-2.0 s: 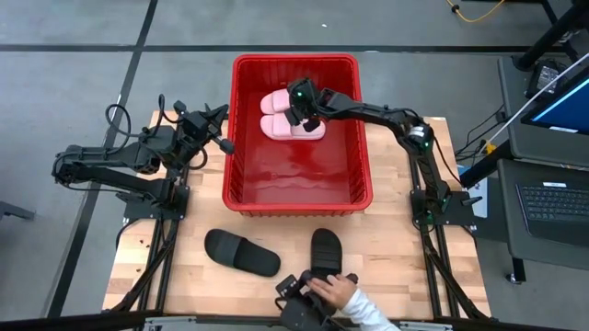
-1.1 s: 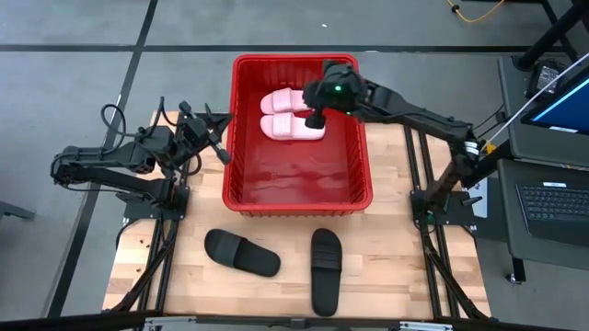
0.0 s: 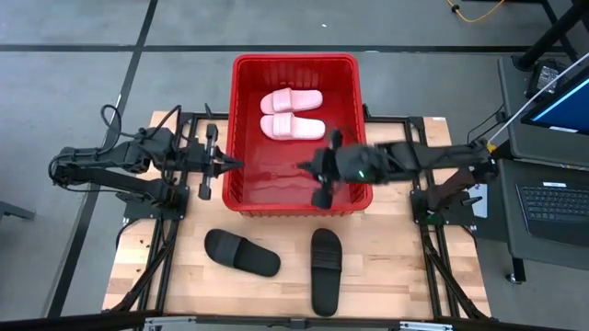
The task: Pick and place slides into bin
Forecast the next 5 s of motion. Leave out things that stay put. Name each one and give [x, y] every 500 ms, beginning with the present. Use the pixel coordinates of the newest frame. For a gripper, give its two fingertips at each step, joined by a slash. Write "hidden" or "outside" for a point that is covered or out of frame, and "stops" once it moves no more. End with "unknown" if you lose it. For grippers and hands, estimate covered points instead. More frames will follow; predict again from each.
robot's right gripper: [297, 165]/[297, 165] [318, 215]/[318, 215] [313, 265]/[313, 265] [311, 284]/[311, 284] [316, 287]/[316, 287] [310, 282]/[310, 282] [313, 283]/[314, 283] [310, 278]/[316, 278] [308, 276]/[315, 276] [306, 265]/[312, 266] [306, 263]/[310, 263]

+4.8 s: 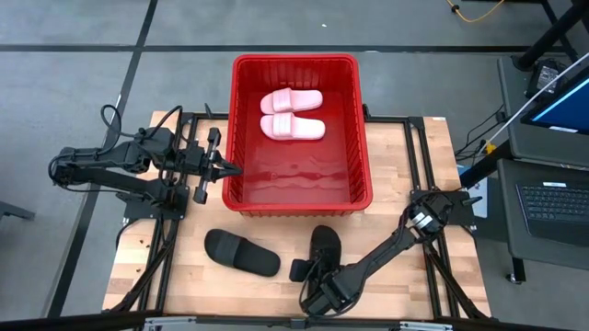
black slide sandal: [325, 268] [323, 269] [321, 281] [315, 275] [304, 267] [303, 251] [306, 223] [319, 190] [306, 161] [311, 148] [308, 131]
robot's left gripper: [243, 172]/[243, 172] [243, 172]/[243, 172] [243, 172]/[243, 172] [243, 172]/[243, 172] [243, 172]/[243, 172] [243, 172]/[243, 172] [243, 171]/[243, 172] [243, 171]/[243, 171] [244, 166]/[244, 166] [244, 154]/[244, 154] [244, 149]/[244, 149]
robot's right gripper: [305, 262]/[311, 263] [306, 265]/[307, 265] [306, 287]/[307, 287] [303, 285]/[304, 285] [297, 279]/[297, 279] [295, 263]/[295, 263] [294, 235]/[295, 234] [306, 208]/[307, 207] [305, 184]/[305, 183] [317, 169]/[317, 169] [314, 144]/[313, 144]

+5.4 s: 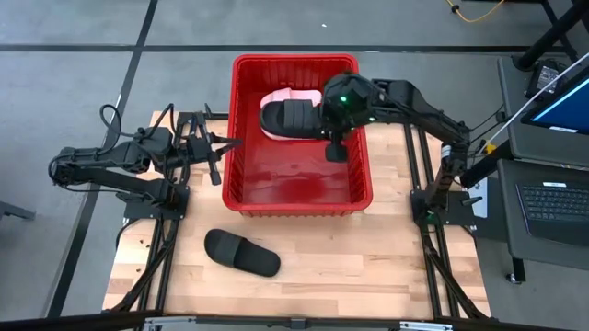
black slide sandal: [305, 120] [298, 130] [293, 146] [293, 149] [293, 155] [299, 149] [299, 151] [297, 153] [295, 150] stops
robot's left gripper: [242, 141]/[242, 141] [240, 133]/[240, 133] [237, 129]/[237, 129] [237, 129]/[238, 129] [237, 130]/[237, 130] [237, 128]/[237, 128] stops
robot's right gripper: [308, 134]/[308, 134] [299, 140]/[299, 139] [293, 156]/[293, 156] [287, 154]/[287, 154] [291, 163]/[291, 163] [295, 156]/[295, 156] [300, 159]/[300, 159] [296, 159]/[296, 159] [298, 159]/[298, 159] [297, 156]/[297, 155] [297, 155]/[297, 154]

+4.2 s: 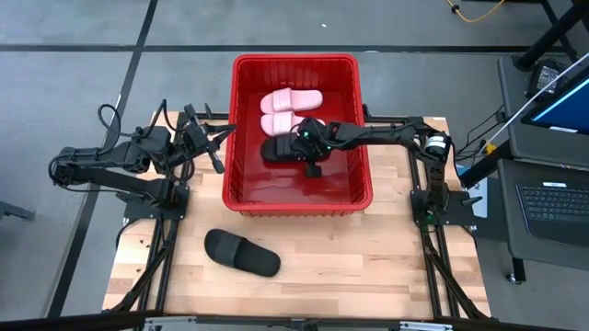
robot's left gripper: [236, 125]/[236, 126] [236, 125]/[236, 126] [236, 125]/[236, 126] [236, 125]/[236, 126] [236, 125]/[236, 126] [236, 125]/[236, 126] [234, 123]/[234, 123] [224, 137]/[224, 138] [209, 187]/[209, 187] [216, 201]/[216, 201] [229, 208]/[229, 208]
robot's right gripper: [297, 157]/[297, 157] [297, 155]/[297, 154] [297, 156]/[297, 154] [296, 159]/[296, 155] [293, 162]/[293, 154] [300, 161]/[300, 154] [301, 144]/[301, 143] [286, 142]/[286, 141] [271, 171]/[272, 171] [285, 187]/[285, 187] [284, 216]/[284, 216]

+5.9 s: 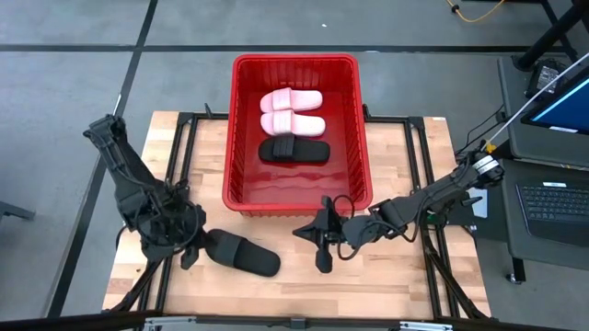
black slide sandal: [242, 253] [242, 253] [242, 253] [242, 253] [243, 253] [245, 254] [248, 256] [249, 255] [249, 255] [250, 255] [253, 258]
robot's left gripper: [217, 243]/[217, 243] [214, 245]/[215, 248] [211, 244]/[215, 249] [218, 245]/[222, 250] [215, 244]/[219, 248] [218, 247]/[221, 252] [224, 252]/[227, 255] [225, 254]/[226, 256] [226, 252]/[226, 255] [227, 251]/[227, 252] [231, 257]/[231, 257]
robot's right gripper: [293, 233]/[293, 233] [292, 235]/[292, 233] [292, 239]/[292, 237] [294, 246]/[294, 244] [297, 253]/[297, 251] stops

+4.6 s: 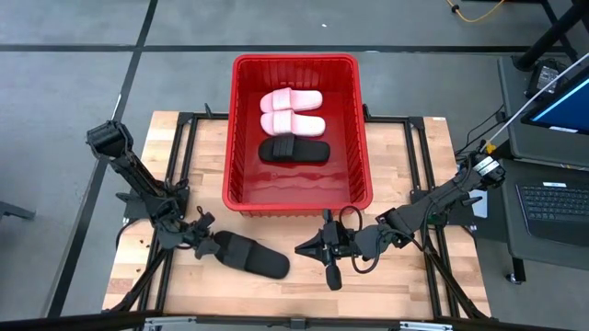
black slide sandal: [250, 255] [255, 260] [261, 248] [268, 232] [272, 217] [275, 205] [277, 199] [276, 196] [275, 193] stops
robot's left gripper: [228, 252]/[228, 252] [232, 259]/[232, 259] [236, 260]/[236, 260] [240, 240]/[240, 240] [249, 224]/[249, 224] [254, 216]/[254, 216] [259, 209]/[259, 210] stops
robot's right gripper: [295, 252]/[295, 250] [295, 253]/[295, 250] [299, 263]/[299, 261] [296, 259]/[295, 256] [291, 245]/[291, 243] [284, 226]/[286, 215] [283, 218]/[286, 208] [281, 211]/[283, 201] [280, 212]/[282, 202] [280, 215]/[281, 205] [282, 218]/[284, 208]

